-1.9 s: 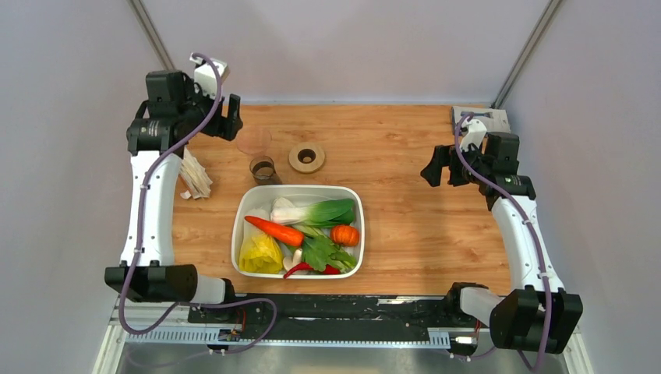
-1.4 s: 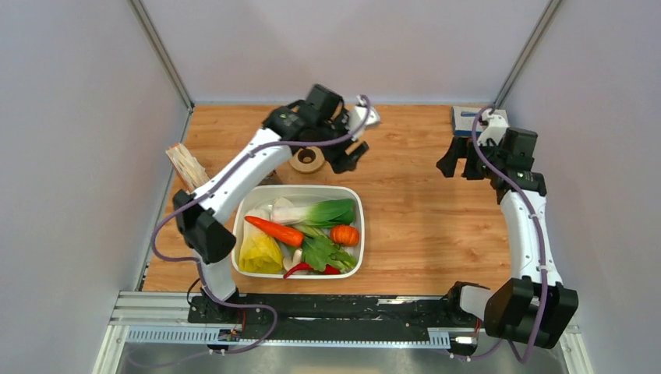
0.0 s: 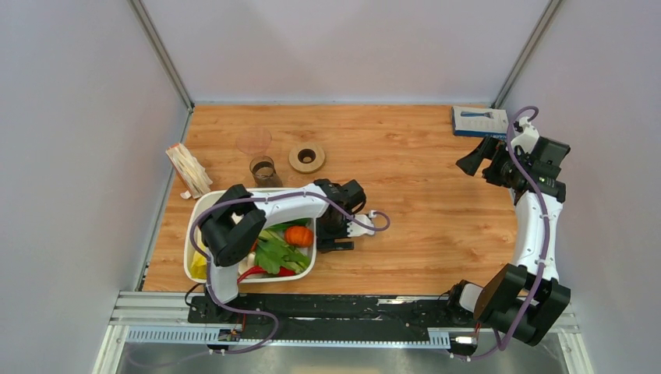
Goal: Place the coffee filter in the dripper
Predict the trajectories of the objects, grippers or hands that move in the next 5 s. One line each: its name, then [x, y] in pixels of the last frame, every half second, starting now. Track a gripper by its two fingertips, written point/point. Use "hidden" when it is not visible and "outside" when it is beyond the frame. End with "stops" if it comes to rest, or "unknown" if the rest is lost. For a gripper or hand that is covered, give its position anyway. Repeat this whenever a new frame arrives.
white tray of vegetables: [252, 236] [219, 236] [199, 236] stops
smoky glass carafe: [266, 178] [266, 178] [266, 178] hidden [266, 178] [266, 178] [266, 178] [268, 177] [277, 183] [304, 206] [331, 225]
robot's left gripper: [323, 231]/[324, 252] [290, 233]/[288, 254] [271, 232]/[270, 255] [291, 172]/[300, 194] [236, 156]/[253, 171] [241, 168]/[247, 188] [249, 161]/[252, 182] [261, 159]/[263, 181] [269, 163]/[270, 182] [296, 187]/[302, 207] [323, 211]/[335, 230]

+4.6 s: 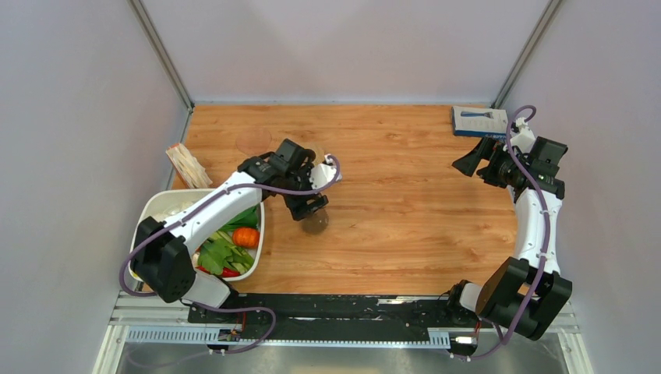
smoky glass carafe: [313, 214] [338, 229] [345, 224] [349, 222] stops
wooden ring holder: [307, 157] [307, 157] [307, 157] hidden [307, 157] [307, 157] [307, 157] [307, 157] [307, 157] [307, 147] [328, 169]
robot's left gripper: [303, 195]/[311, 215] [328, 212]/[340, 232] [338, 207]/[354, 226] [340, 199]/[357, 218] [293, 135]/[315, 143] [288, 147]/[308, 150] [284, 151]/[304, 152] [283, 156]/[303, 157] [286, 155]/[302, 155] [289, 155]/[300, 155] [311, 149]/[324, 153]

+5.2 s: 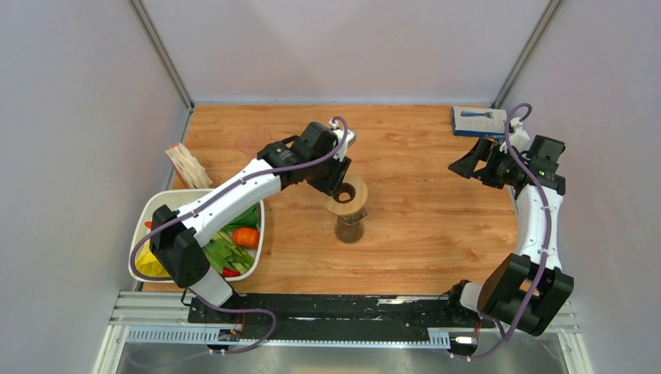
wooden ring holder: [346, 194] [344, 205] [348, 205] stops
robot's left gripper: [328, 181]/[339, 188] [330, 193]/[340, 200] [336, 194]/[345, 201] [339, 192]/[348, 200] [337, 195]/[347, 203] [335, 193]/[348, 204] [335, 175]/[352, 188] [312, 224]/[322, 235] [277, 168]/[294, 171] [222, 142]/[240, 136] [235, 149]/[244, 146]

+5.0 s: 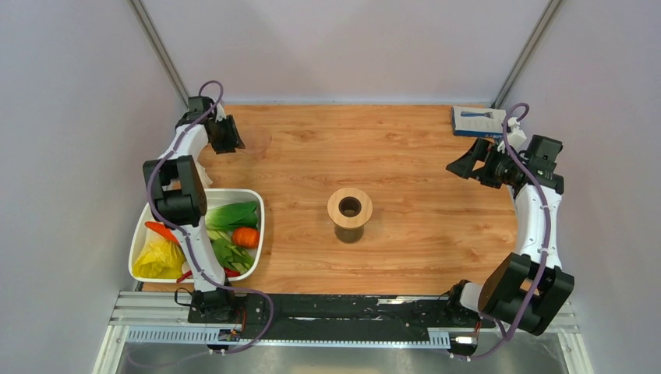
clear pink dripper cone: [254, 142] [267, 143] [305, 162] [347, 189] [350, 192] [349, 194] stops
robot's left gripper: [235, 150]/[244, 146] [242, 144]/[242, 144] [308, 146]/[308, 146] [336, 180]/[336, 180] [338, 181]/[338, 181] [337, 182]/[337, 182] [335, 189]/[335, 189] [337, 189]/[337, 189] stops
robot's right gripper: [448, 167]/[469, 173] [456, 155]/[479, 159] [419, 159]/[441, 151] [389, 154]/[409, 145] [362, 177]/[375, 171] [365, 188]/[374, 185] [367, 189]/[369, 189] [369, 189]/[371, 189] stops

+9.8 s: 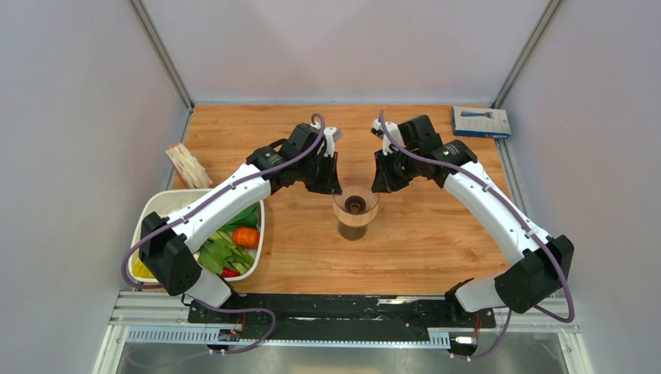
robot's left gripper: [341, 193]/[341, 193] [340, 192]/[343, 193] [337, 192]/[346, 194] [323, 163]/[342, 166] [238, 131]/[259, 129] [184, 152]/[199, 146] [178, 149]/[185, 146] [166, 140]/[172, 137] [162, 146]/[168, 143] stops
robot's right gripper: [374, 190]/[374, 190] [372, 191]/[376, 188] [366, 190]/[378, 184] [361, 178]/[384, 166] [390, 148]/[413, 139] [394, 151]/[419, 140] [394, 164]/[418, 153] stops

